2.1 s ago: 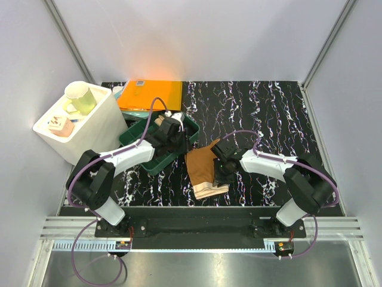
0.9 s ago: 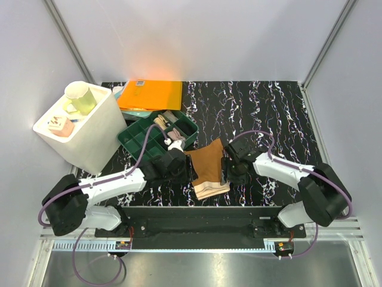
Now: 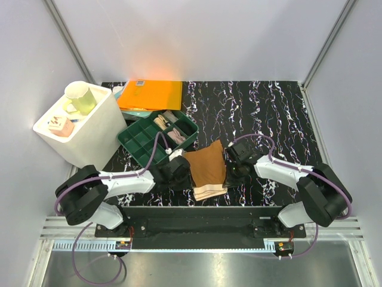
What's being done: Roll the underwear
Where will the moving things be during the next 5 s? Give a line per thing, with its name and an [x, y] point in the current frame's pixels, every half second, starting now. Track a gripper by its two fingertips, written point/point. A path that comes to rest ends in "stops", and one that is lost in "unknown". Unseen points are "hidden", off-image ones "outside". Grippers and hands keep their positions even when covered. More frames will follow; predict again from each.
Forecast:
robot's left gripper: [189, 186]/[195, 185] [189, 193]/[195, 191] [186, 191]/[193, 189] [186, 174]/[191, 172] [192, 160]/[199, 160] [188, 182]/[194, 181] [189, 182]/[190, 182] [190, 181]/[190, 181] [189, 183]/[189, 183] [188, 187]/[192, 186] [183, 185]/[191, 182]

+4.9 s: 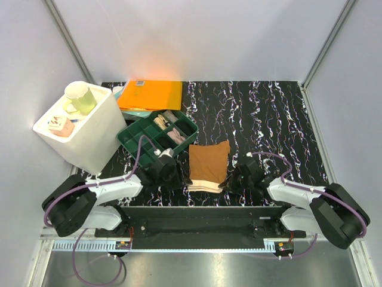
brown underwear with cream waistband: [208, 167] [209, 167] [210, 167] [209, 168] [207, 168] [207, 167] [207, 166] [205, 168] [202, 169] stops
robot's left gripper: [183, 185]/[191, 182] [190, 183]/[193, 181] [191, 181]/[191, 181] [190, 183]/[190, 183] [189, 185]/[190, 185] [182, 186]/[191, 183] [190, 183]/[190, 183] [188, 184]/[188, 184] [184, 186]/[184, 186] [180, 186]/[182, 186] [174, 182]/[182, 179]
robot's right gripper: [220, 187]/[220, 187] [221, 187]/[221, 187] [223, 187]/[225, 188] [222, 180]/[224, 181] [222, 192]/[222, 192] [219, 190]/[219, 190] [219, 189]/[219, 189] [217, 188]/[220, 189] [208, 183]/[208, 183] [198, 190]/[198, 190] [196, 190]/[196, 190]

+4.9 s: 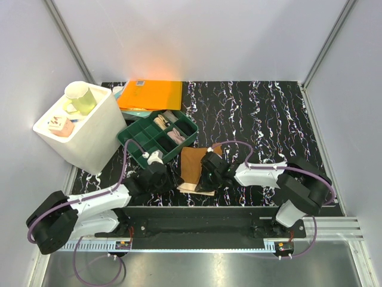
brown underwear with cream waistband: [199, 170] [199, 170] [198, 171] [197, 171] [197, 171] [199, 170] [208, 170] [218, 171] [217, 173] [216, 174] [212, 176]
robot's left gripper: [175, 183]/[183, 180] [177, 178]/[185, 175] [183, 174]/[183, 174] [181, 175]/[181, 175] [181, 177]/[181, 177] [188, 173]/[188, 173] [202, 169]/[202, 169] [210, 175]/[210, 175] [211, 177]/[211, 177] [210, 184]/[210, 184] [209, 188]/[211, 189]
robot's right gripper: [197, 190]/[197, 190] [195, 190]/[195, 190] [195, 190]/[195, 190] [211, 183]/[216, 184] [213, 190]/[219, 192] [209, 190]/[215, 192] [209, 190]/[214, 192] [207, 190]/[212, 191] [211, 193]/[218, 195] [222, 182]/[230, 186] [217, 176]/[224, 179]

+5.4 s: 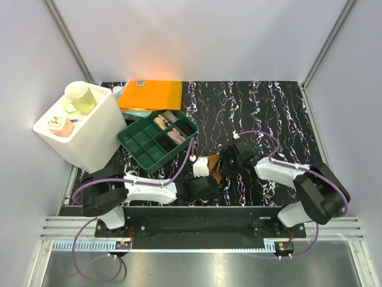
robot's left gripper: [208, 189]/[213, 189] [213, 181]/[229, 184] [185, 174]/[202, 175] [183, 178]/[198, 179] [183, 179]/[199, 180] [184, 182]/[199, 183] [180, 183]/[191, 182] [182, 182]/[187, 182] [184, 183]/[184, 183] [179, 191]/[179, 191] [180, 191]/[180, 191]
robot's right gripper: [213, 170]/[221, 173] [219, 168]/[229, 171] [213, 188]/[222, 191] [209, 195]/[217, 198] [207, 194]/[214, 198] [212, 198]/[212, 198] [211, 198]/[211, 198] [211, 198]/[211, 198] [210, 197]/[210, 197] [210, 197]/[210, 197] [210, 192]/[214, 193]

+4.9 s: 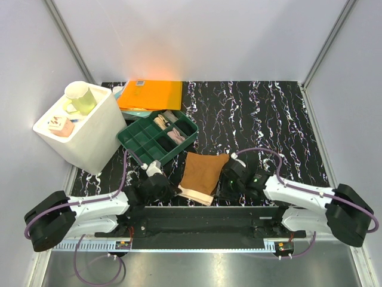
robot's left gripper: [180, 190]/[180, 190] [180, 191]/[180, 191] [174, 191]/[182, 188] [169, 187]/[176, 184] [176, 188]/[178, 187] [177, 187]/[177, 187] [176, 185]/[176, 185] [176, 186]/[176, 186] [183, 181]/[183, 181] [189, 180]/[189, 180] [198, 191]/[198, 191]
robot's right gripper: [212, 195]/[218, 197] [207, 199]/[207, 199] [206, 201]/[206, 201] [204, 200]/[204, 200] [204, 200]/[204, 200] [203, 199]/[204, 200] [211, 199]/[220, 202] [207, 197]/[211, 199] [205, 196]/[205, 196] stops

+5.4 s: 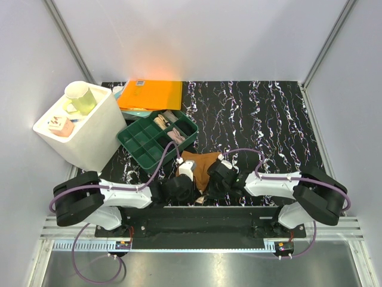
robot's left gripper: [200, 194]/[200, 194] [202, 196]/[202, 196] [204, 197]/[204, 197] [204, 198]/[204, 198] [196, 194]/[206, 196] [182, 169]/[195, 169] [196, 163]/[196, 163] [211, 162]/[211, 162] [223, 165]/[223, 165] [210, 161]/[223, 164] [196, 153]/[215, 156]
robot's right gripper: [204, 196]/[205, 196] [209, 196]/[219, 201] [203, 192]/[213, 198] [203, 194]/[207, 196] [207, 196]/[207, 196] [206, 196]/[206, 196] [205, 196]/[205, 196] [204, 195]/[204, 195] [204, 195]/[204, 195] [203, 194]/[204, 195] [212, 192]/[223, 197]

